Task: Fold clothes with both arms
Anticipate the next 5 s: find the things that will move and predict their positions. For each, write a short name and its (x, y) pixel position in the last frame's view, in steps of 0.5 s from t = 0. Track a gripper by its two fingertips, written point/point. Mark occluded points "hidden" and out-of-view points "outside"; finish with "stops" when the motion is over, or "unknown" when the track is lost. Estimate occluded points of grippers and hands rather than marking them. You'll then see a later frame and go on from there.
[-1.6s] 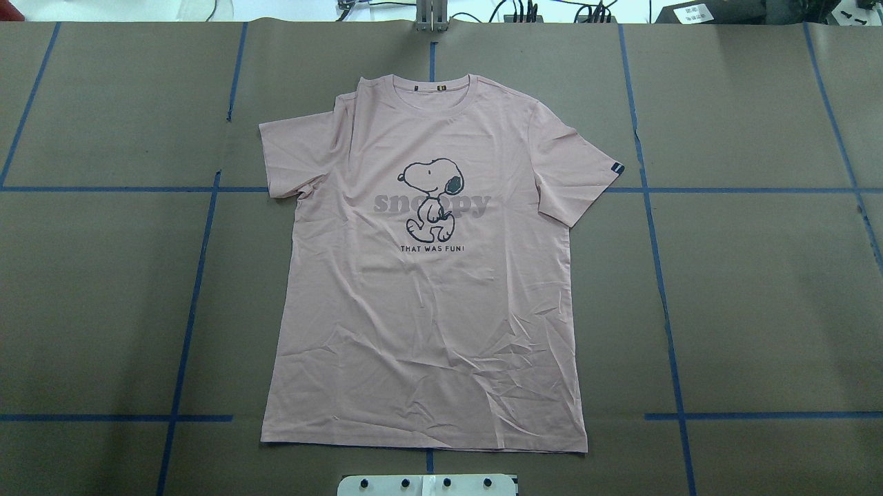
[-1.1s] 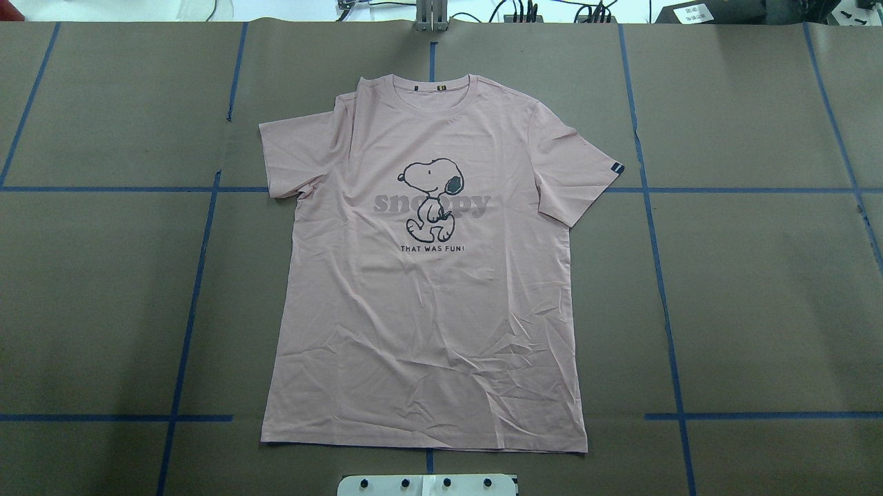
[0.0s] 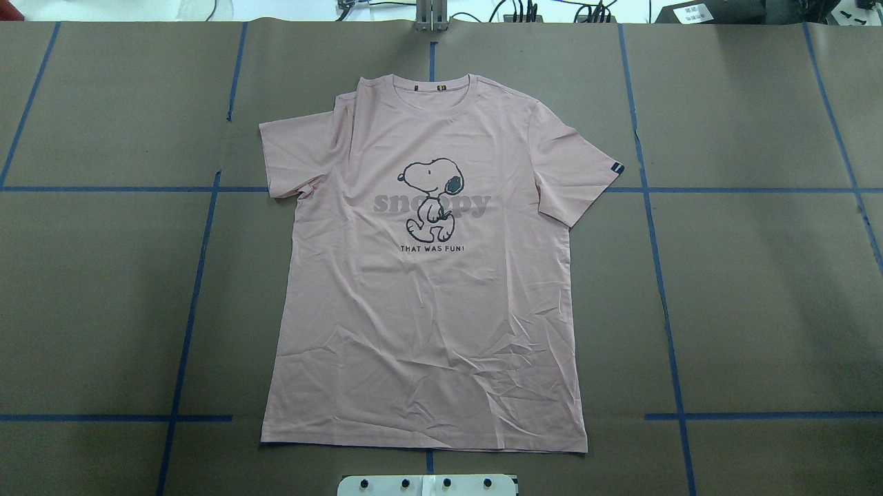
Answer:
robot's left gripper: outside outside/(18, 71) (40, 70)/(77, 96) (41, 66)/(80, 92) (45, 67)/(83, 93) (53, 71)/(92, 98) stops
robot's right gripper: outside (801, 104)/(851, 97) (644, 117)/(688, 117) (597, 146)/(632, 146) (596, 158)/(625, 158) (597, 164)/(625, 163) (597, 165)/(625, 165) (602, 168)/(626, 168) (607, 160)/(608, 160) (561, 145)/(562, 145) (513, 148)/(514, 148)

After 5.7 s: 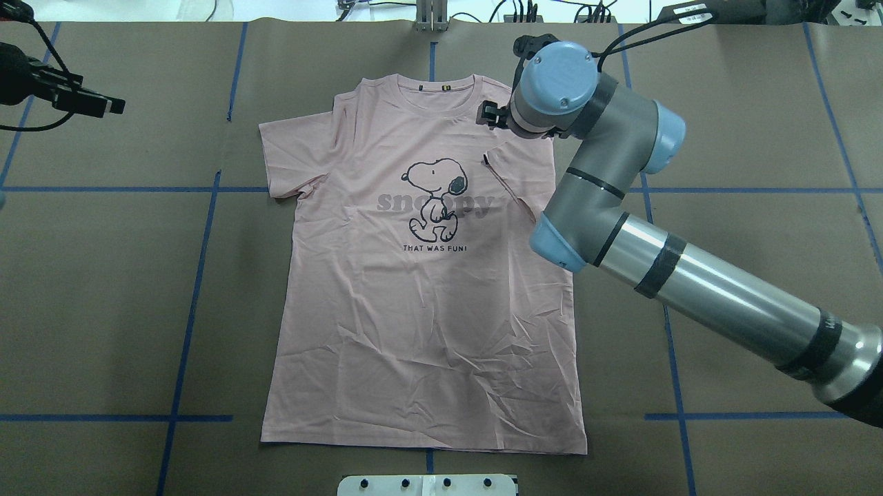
robot's left gripper: (86, 84)/(125, 107) (179, 109)/(208, 116) (234, 117)/(258, 120) (250, 119)/(273, 121) (255, 126)/(273, 128) (258, 128)/(272, 129) (270, 129)/(270, 129) (273, 124)/(273, 124) (293, 126)/(293, 126) (351, 140)/(351, 140) (375, 130)/(378, 130)
robot's right gripper: (497, 127)/(540, 134) (600, 104)/(651, 104) (739, 118)/(788, 110) (755, 123)/(805, 115) stops

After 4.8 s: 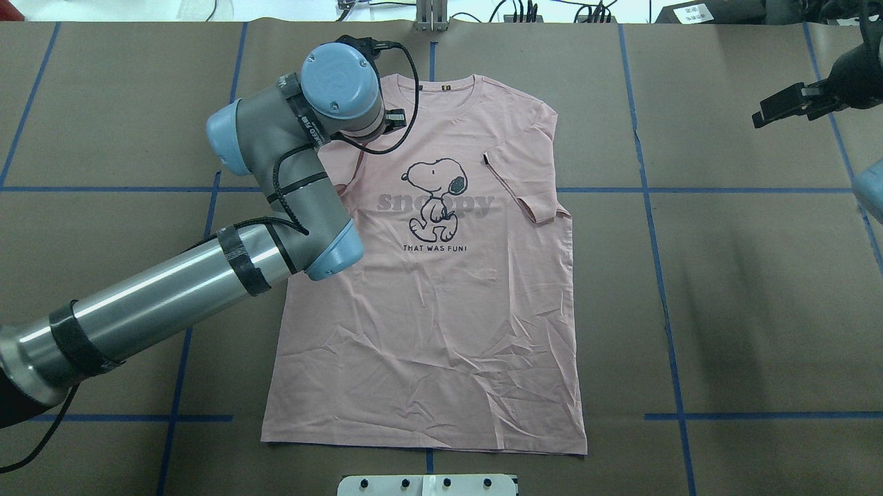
robot's left gripper: (371, 134)/(372, 134) (360, 134)/(389, 135) (328, 162)/(381, 167) (301, 224)/(355, 231) (283, 305)/(336, 307) (259, 365)/(299, 364) (247, 398)/(283, 397) (251, 410)/(279, 409) (256, 422)/(280, 422) (261, 430)/(281, 431) (266, 433)/(279, 434)
robot's right gripper: (755, 123)/(805, 115) (750, 121)/(800, 113) (683, 154)/(734, 156) (593, 262)/(648, 274) (564, 363)/(615, 377) (562, 385)/(614, 399) stops

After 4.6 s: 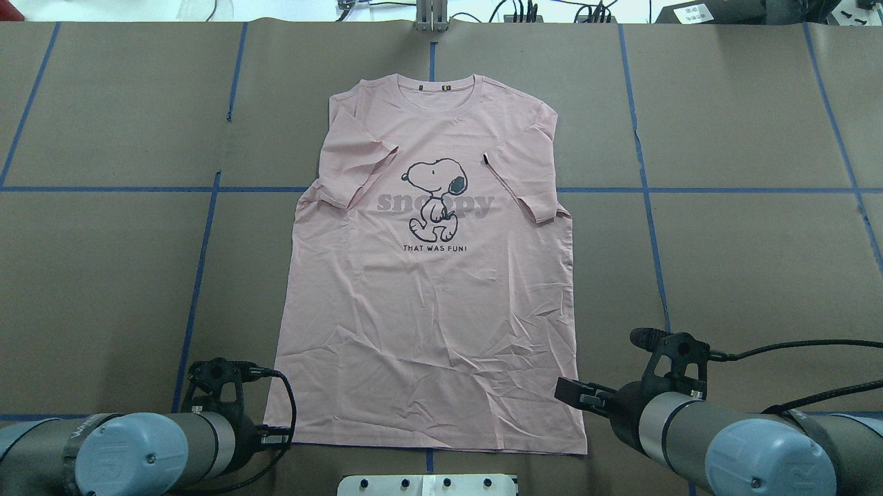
pink Snoopy T-shirt: (430, 271) (430, 271) (430, 271) (431, 271) (432, 272) (433, 274) (435, 275) (437, 286) (441, 324) (439, 288) (435, 241)
robot's left gripper: (262, 431)/(281, 432) (269, 434)/(275, 434) (274, 434)/(274, 434) (279, 435)/(280, 435) (283, 435)/(284, 435) (284, 435)/(285, 435) (285, 435)/(286, 435) (280, 453)/(281, 453) (251, 428)/(252, 428) (261, 337)/(262, 337) (271, 217)/(272, 218)
robot's right gripper: (562, 385)/(614, 398) (562, 386)/(614, 399) (559, 404)/(608, 416) (565, 431)/(603, 440) (570, 440)/(603, 447) (574, 443)/(587, 446) (579, 444)/(580, 444) (598, 436)/(598, 436) (650, 444)/(651, 445) (625, 359)/(625, 359) (594, 219)/(595, 219)

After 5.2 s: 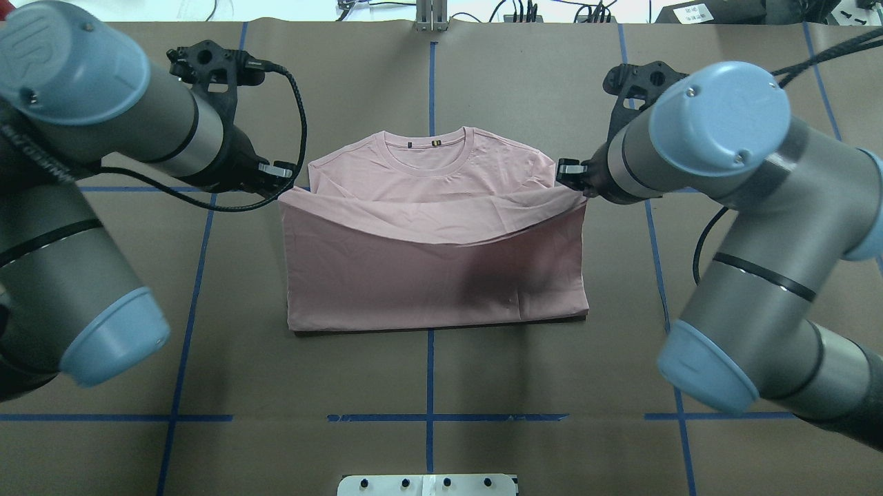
robot's left gripper: (274, 192)/(275, 192) (294, 160)/(295, 160) (290, 156)/(291, 156) (288, 157)/(290, 157) (272, 154)/(303, 161) (237, 207)/(286, 217) (268, 292)/(307, 293) (277, 310)/(312, 312) (285, 316)/(311, 317) (295, 316)/(304, 317) (299, 314)/(300, 314)
robot's right gripper: (586, 191)/(587, 191) (568, 160)/(569, 160) (564, 158)/(564, 158) (571, 154)/(571, 155) (551, 146)/(579, 150) (553, 149)/(604, 152) stops

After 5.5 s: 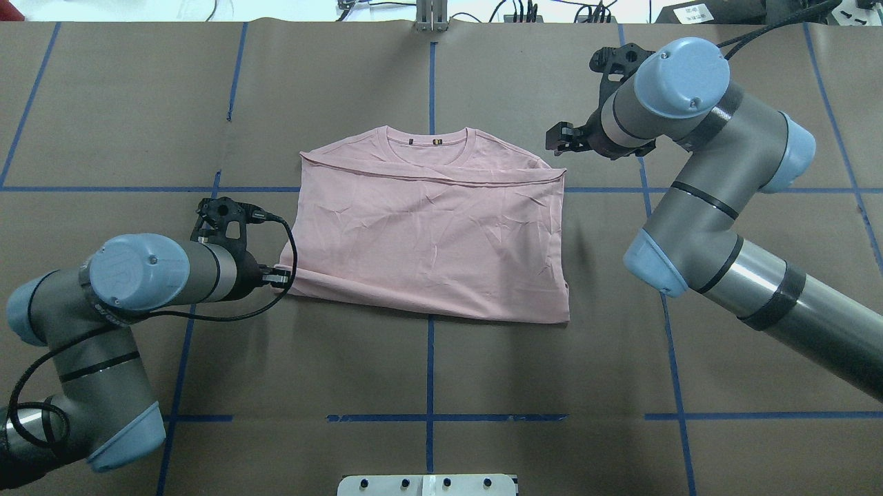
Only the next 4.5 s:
pink Snoopy T-shirt: (432, 227) (401, 212) (370, 196) (356, 185) stops
robot's left gripper: (274, 272)/(275, 272) (231, 203)/(231, 203) (220, 130)/(220, 130) (219, 84)/(225, 86) (189, 62)/(227, 80) (181, 59)/(225, 81) stops
robot's right gripper: (557, 151)/(609, 155) (558, 152)/(609, 155) (557, 151)/(609, 155) (555, 150)/(606, 155) (511, 152)/(559, 162) (461, 174)/(500, 184) (448, 195)/(478, 202) (448, 211)/(472, 216) (458, 217)/(465, 218) (468, 219)/(469, 219)

